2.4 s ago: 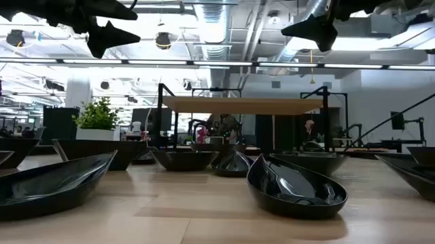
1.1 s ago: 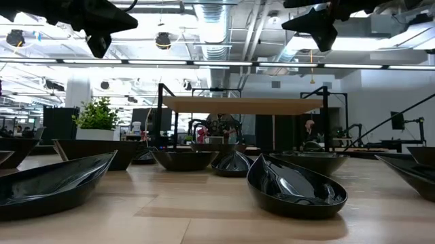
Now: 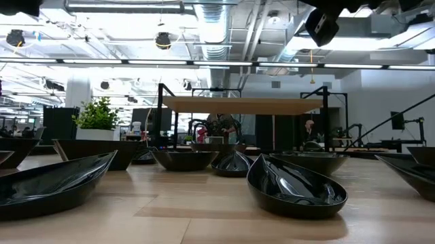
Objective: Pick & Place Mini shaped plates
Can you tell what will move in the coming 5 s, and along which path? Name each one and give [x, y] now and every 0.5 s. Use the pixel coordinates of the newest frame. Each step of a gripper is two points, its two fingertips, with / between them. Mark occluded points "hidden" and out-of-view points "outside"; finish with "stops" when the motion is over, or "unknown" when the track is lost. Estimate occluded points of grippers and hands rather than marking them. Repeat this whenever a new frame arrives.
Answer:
robot's left gripper: outside [118, 15]/[118, 15] [117, 32]/[117, 32] stops
robot's right gripper: outside [313, 34]/[313, 34] [280, 51]/[280, 51] [244, 72]/[244, 77] [232, 100]/[233, 105] [229, 106]/[232, 113] [222, 127]/[230, 137] [228, 134]/[235, 141] [231, 141]/[239, 148] [230, 152]/[238, 157] [233, 153]/[241, 158]

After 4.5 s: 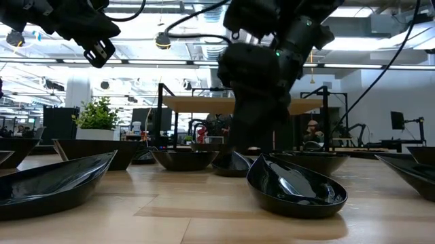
black teardrop mini plate: [233, 165] [236, 164] [236, 164] [236, 164] [236, 164] [239, 164] [248, 165] [251, 164] stops
robot's right gripper: [230, 152]/[238, 157] [233, 153]/[241, 158] [234, 157]/[241, 161] [234, 157]/[241, 161] [235, 157]/[240, 161] [236, 158]/[239, 160] [239, 160]/[239, 160] [243, 161]/[243, 161] [243, 150]/[243, 150] [240, 145]/[242, 147] [237, 144]/[246, 151]

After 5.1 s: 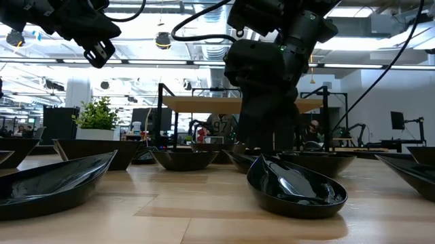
robot's right gripper: [237, 144]/[246, 151] [237, 154]/[245, 159] [238, 155]/[245, 159] [241, 157]/[243, 158] [242, 156]/[242, 156] [242, 144]/[242, 144] [244, 135]/[244, 135] [253, 145]/[259, 148] [247, 154]/[258, 159] [250, 157]/[258, 161] [250, 173]/[254, 174]

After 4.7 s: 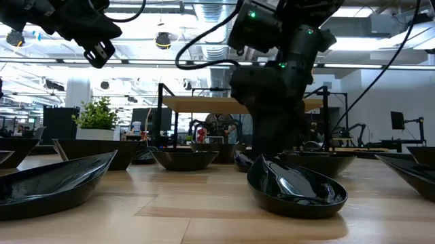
black teardrop mini plate: [258, 162] [256, 162] [254, 163] [253, 134] [251, 104] [259, 69] [266, 63] [279, 78] [283, 95] [281, 98] hidden
robot's right gripper: [250, 167]/[256, 169] [252, 173]/[254, 174] [252, 169]/[252, 170] [251, 153]/[251, 153] [247, 107]/[247, 107] [258, 73]/[258, 73] [267, 68]/[267, 68] [284, 82]/[284, 82] [283, 100]/[283, 100] stops

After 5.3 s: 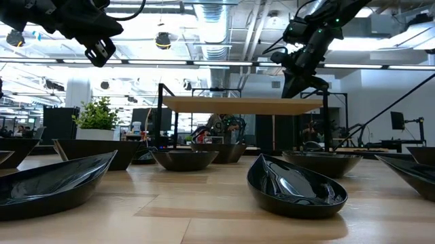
robot's left gripper: [122, 31]/[121, 29] [122, 31]/[121, 29] [122, 31]/[121, 29] [122, 30]/[121, 29] [121, 27]/[120, 26] [127, 45]/[127, 43] [137, 30]/[137, 28] [131, 19]/[130, 16] stops
robot's right gripper: [280, 99]/[283, 101] [280, 99]/[283, 100] [282, 79]/[284, 81] [287, 58]/[288, 59] [299, 37]/[300, 38] [360, 22]/[359, 24] [425, 78]/[425, 80] [410, 117]/[406, 121] outside/[429, 148] outside/[421, 160] outside/[427, 195]

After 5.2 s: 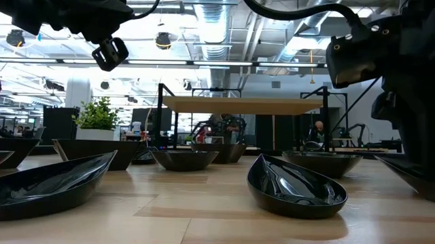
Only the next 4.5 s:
black teardrop mini plate: [425, 178] [423, 177] [421, 177] [420, 176] [420, 176] [420, 176] [420, 176] [419, 177] [417, 177] [415, 177]
robot's right gripper: outside/[425, 193] outside/[425, 192] outside/[431, 191] outside outside outside outside outside outside outside

